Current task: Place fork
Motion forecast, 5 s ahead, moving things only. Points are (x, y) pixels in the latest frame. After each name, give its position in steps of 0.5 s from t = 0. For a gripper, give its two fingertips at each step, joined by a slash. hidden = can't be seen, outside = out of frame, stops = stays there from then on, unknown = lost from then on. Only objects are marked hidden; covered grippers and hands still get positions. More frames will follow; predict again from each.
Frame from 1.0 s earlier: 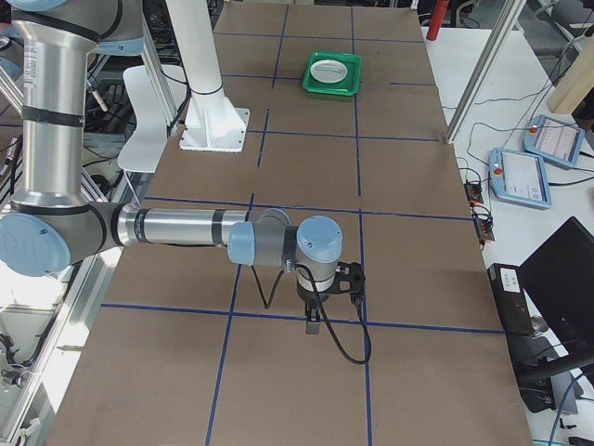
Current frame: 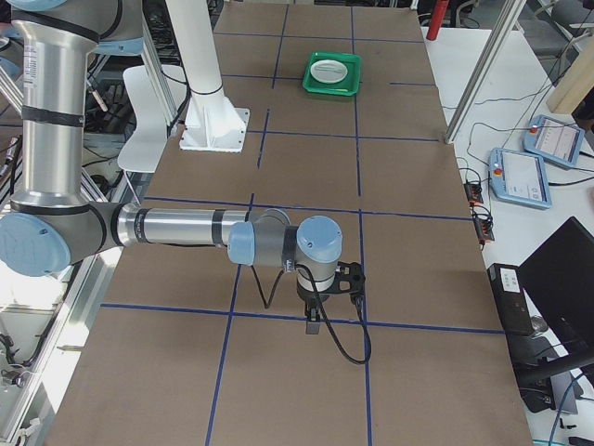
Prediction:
pale plastic fork: (329, 70) (329, 70) (329, 70) (329, 70) (329, 70) (330, 68) (333, 63) (336, 58) stops
right gripper: outside outside (332, 52)/(332, 49) (330, 59)/(330, 56) (328, 67)/(328, 64) (328, 70)/(328, 67) (331, 64)/(331, 62) (334, 59)/(334, 57) stops

